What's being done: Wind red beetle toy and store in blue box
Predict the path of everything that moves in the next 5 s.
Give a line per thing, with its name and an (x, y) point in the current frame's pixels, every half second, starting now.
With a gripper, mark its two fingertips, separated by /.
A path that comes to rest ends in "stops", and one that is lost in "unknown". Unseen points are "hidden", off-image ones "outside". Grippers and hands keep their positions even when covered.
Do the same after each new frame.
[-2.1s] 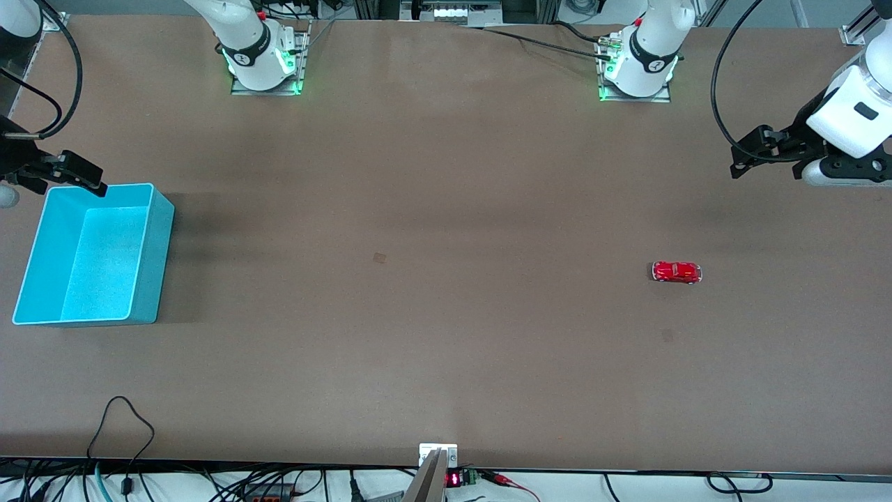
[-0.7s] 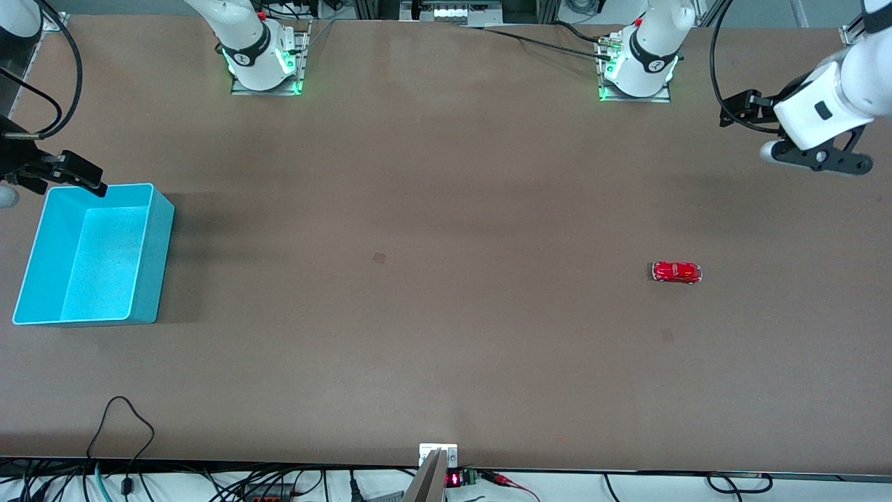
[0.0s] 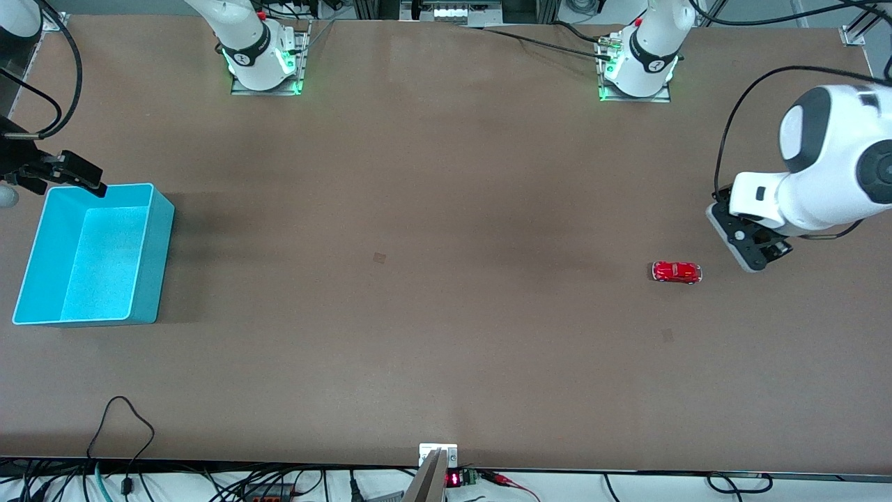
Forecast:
red beetle toy car: (676, 272) (676, 272) (676, 272) (676, 272) (680, 272) (685, 272) (691, 272) (711, 272) (720, 272) (701, 272) (608, 272)
robot's left gripper: (715, 210)/(741, 248) (695, 235)/(708, 273) (685, 250)/(689, 286) (683, 253)/(686, 287) (680, 261)/(681, 281) (680, 264)/(681, 279) (692, 263)/(694, 279) (716, 263)/(719, 279) (725, 264)/(728, 279) (725, 258)/(729, 284) (732, 254)/(739, 289)

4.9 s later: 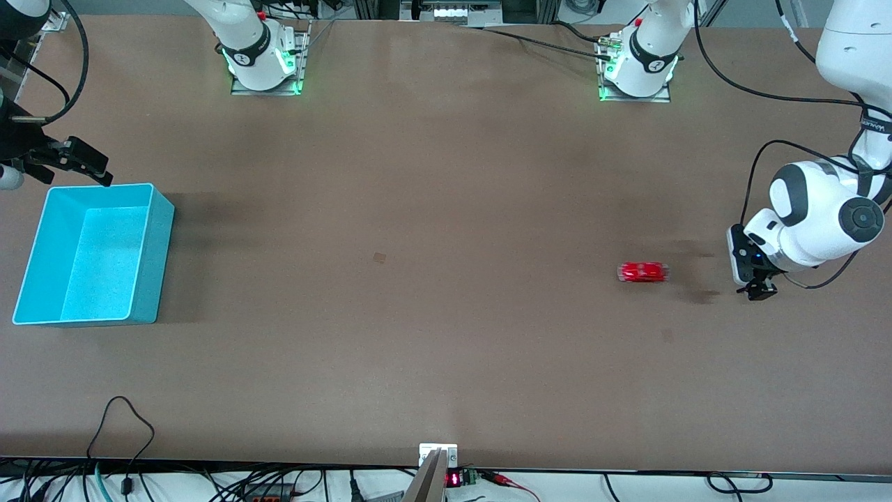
red beetle toy car: (643, 272) (494, 271) (390, 269) (287, 267) (231, 266) stops
robot's left gripper: (731, 255)/(738, 290) (737, 243)/(747, 281) (758, 238)/(771, 279) (753, 222)/(773, 263) (735, 206)/(769, 243) (736, 158)/(792, 182) (759, 153)/(815, 154) (756, 163)/(812, 164) stops
robot's right gripper: (53, 179)/(107, 182) (54, 179)/(107, 182) (55, 180)/(108, 182) (55, 180)/(108, 182) (60, 184)/(112, 186) (81, 200)/(130, 202) (115, 240)/(160, 238) (139, 279)/(180, 262) (178, 286)/(201, 252) (208, 286)/(223, 251) (218, 281)/(229, 246)

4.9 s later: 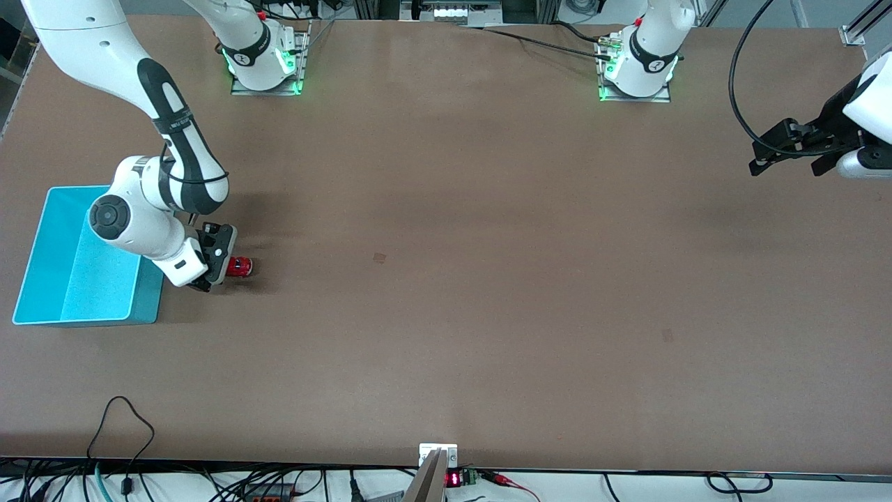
red beetle toy car: (229, 266) (229, 266) (212, 273) (179, 276) (129, 269) (109, 261) (115, 256) (122, 257) stops
robot's right gripper: (217, 281)/(228, 246) (221, 280)/(230, 249) (220, 280)/(226, 264) (170, 286)/(187, 273) (118, 269)/(138, 267) (94, 260)/(112, 260) (106, 255)/(123, 256) (111, 259)/(131, 260) (71, 257)/(108, 260) (42, 257)/(88, 258) (40, 232)/(90, 234)

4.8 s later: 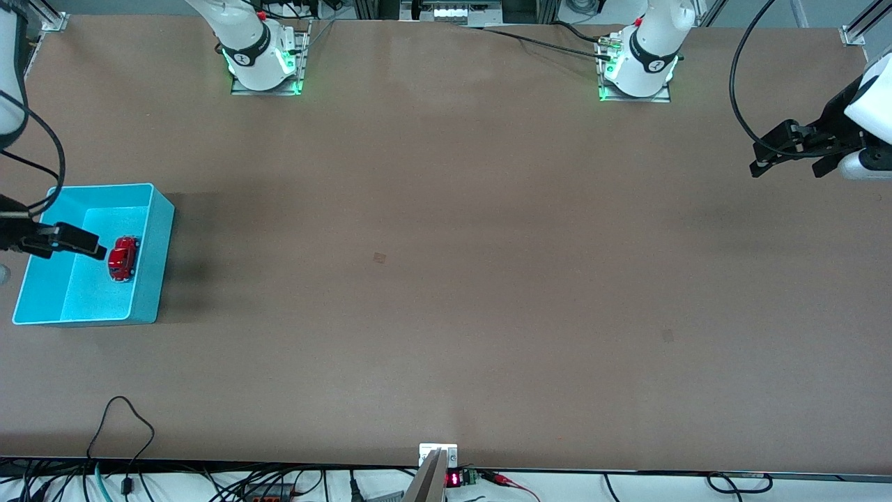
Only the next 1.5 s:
robot's right gripper: (53, 252)/(101, 253) (33, 213)/(84, 217) (37, 205)/(89, 209) (40, 191)/(91, 195)

